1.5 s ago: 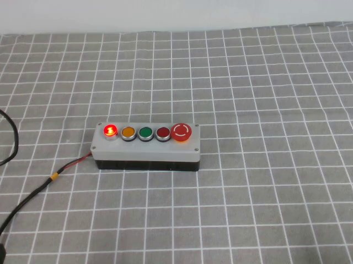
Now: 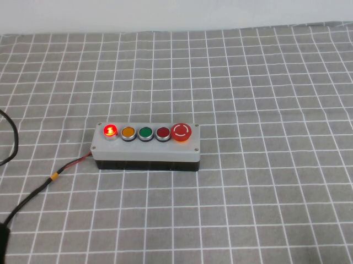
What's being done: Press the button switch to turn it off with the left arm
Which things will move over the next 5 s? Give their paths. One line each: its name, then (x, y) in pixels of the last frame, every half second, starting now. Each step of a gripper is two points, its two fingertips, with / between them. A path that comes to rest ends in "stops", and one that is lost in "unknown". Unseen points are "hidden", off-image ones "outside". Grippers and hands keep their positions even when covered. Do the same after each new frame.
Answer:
robot's left gripper: (2, 232)/(2, 232) (2, 215)/(2, 215) (38, 165)/(38, 165) (107, 122)/(107, 122) (114, 130)/(114, 130) (112, 127)/(112, 127) (113, 127)/(113, 127) (91, 83)/(91, 83) (34, 120)/(34, 120) (9, 206)/(9, 206) (5, 197)/(5, 197)

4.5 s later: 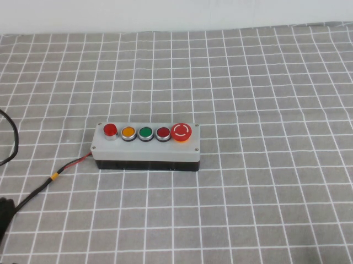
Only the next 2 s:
robot's left gripper: (9, 206)/(9, 206) (5, 197)/(5, 197) outside (5, 250)/(5, 250) (6, 252)/(6, 252)

